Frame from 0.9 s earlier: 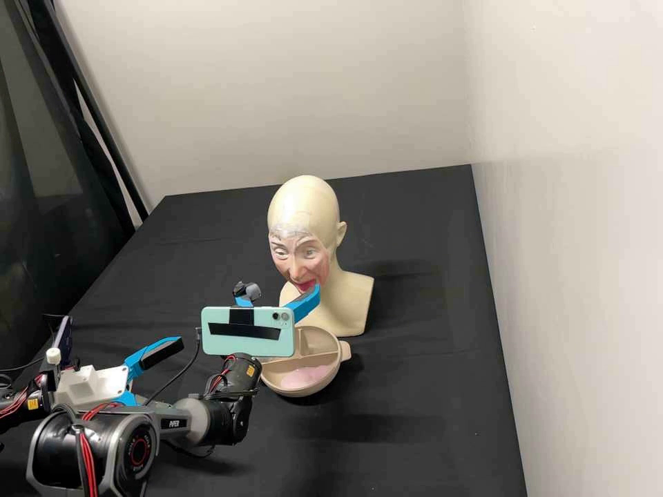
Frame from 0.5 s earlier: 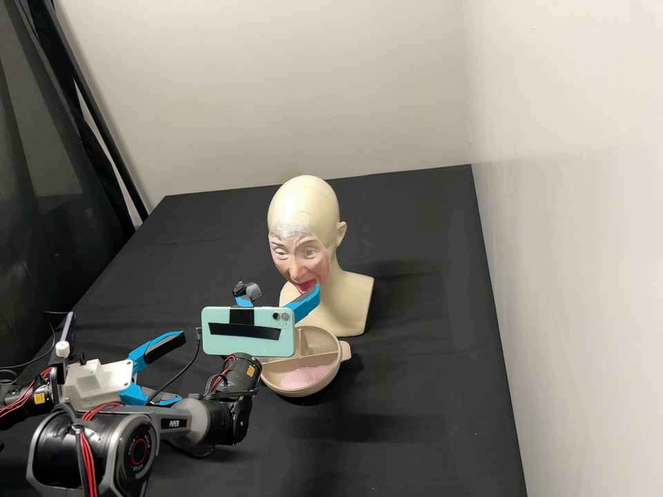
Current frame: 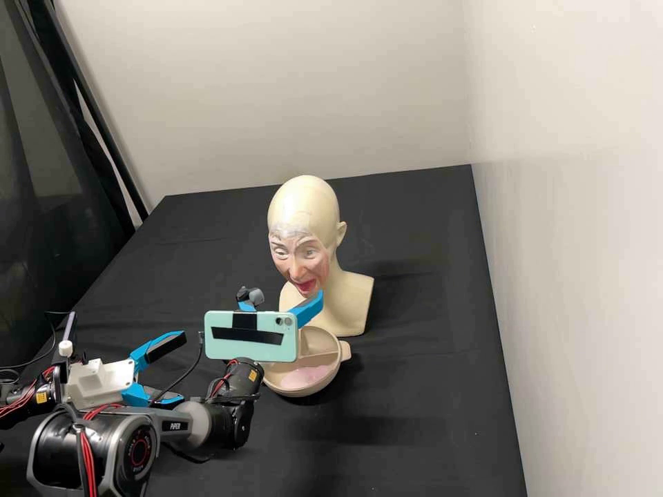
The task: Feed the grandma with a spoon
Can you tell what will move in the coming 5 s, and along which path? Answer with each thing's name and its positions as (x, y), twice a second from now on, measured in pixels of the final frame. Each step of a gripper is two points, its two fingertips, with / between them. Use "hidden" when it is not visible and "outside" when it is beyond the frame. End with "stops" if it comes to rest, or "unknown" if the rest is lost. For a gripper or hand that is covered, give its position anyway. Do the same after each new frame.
right gripper: (247, 290)/(320, 291) (249, 296)/(324, 298) (252, 297)/(323, 300) (258, 298)/(317, 301) (264, 302)/(310, 304) (271, 306)/(304, 307) (279, 320)/(299, 320) (289, 340)/(300, 340) (294, 365)/(304, 365) (294, 358)/(305, 358) (294, 350)/(306, 350)

